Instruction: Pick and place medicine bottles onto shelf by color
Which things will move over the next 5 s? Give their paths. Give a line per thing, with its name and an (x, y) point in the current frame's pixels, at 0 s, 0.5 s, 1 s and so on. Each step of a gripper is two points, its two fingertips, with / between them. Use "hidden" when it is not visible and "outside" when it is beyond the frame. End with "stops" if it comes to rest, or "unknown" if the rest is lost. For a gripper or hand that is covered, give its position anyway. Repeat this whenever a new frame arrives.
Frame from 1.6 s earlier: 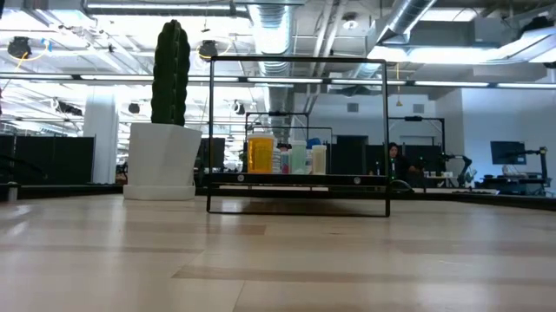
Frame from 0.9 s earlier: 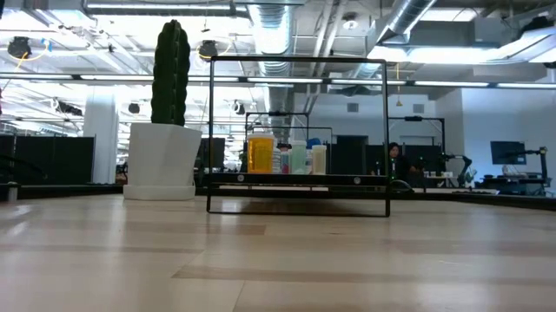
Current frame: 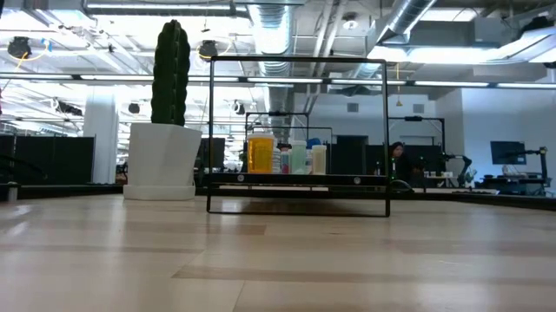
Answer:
yellow medicine bottle: hidden hidden hidden hidden (459, 136) (411, 129) (371, 142) (341, 154) (326, 157) (321, 158) (321, 158)
robot's left gripper: outside outside outside outside outside outside outside outside outside outside (208, 1)/outside
robot's right gripper: outside outside outside outside (513, 144)/(503, 150) (415, 123)/(412, 128) (367, 146)/(373, 149) (340, 156)/(347, 158) (326, 157)/(334, 160) (329, 150)/(341, 155) (381, 126)/(387, 130)

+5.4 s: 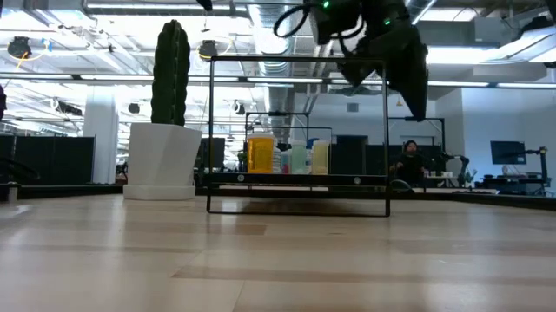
robot's left gripper: (211, 11)/outside (227, 10)/outside outside outside outside outside outside outside outside outside outside
robot's right gripper: (427, 115)/(428, 117) (553, 106)/outside outside outside outside outside outside outside outside outside (483, 126)/(490, 128)

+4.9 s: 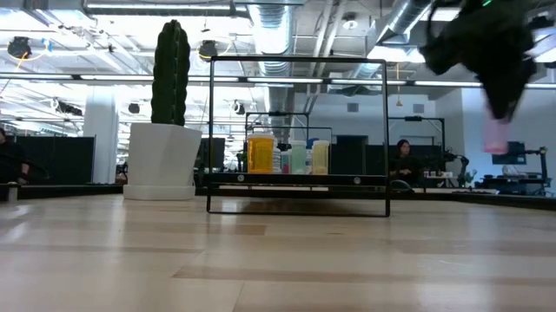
pink medicine bottle: (498, 127) (412, 126) (359, 138) (341, 153) (328, 155) stops
robot's right gripper: (502, 119)/(509, 122) (410, 119)/(417, 122) (355, 123)/(363, 125) (348, 148)/(357, 148) (332, 148)/(343, 150) (334, 133)/(347, 137) (342, 56)/(351, 65) (380, 3)/(382, 17) outside/(387, 7) outside/(381, 6) outside/(380, 6)

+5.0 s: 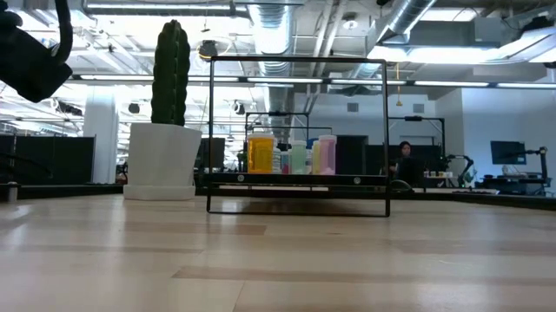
robot's right gripper: outside/(380, 6) outside/(381, 6) outside/(382, 6) outside/(381, 6) outside/(381, 6) outside/(380, 5) outside outside outside outside outside

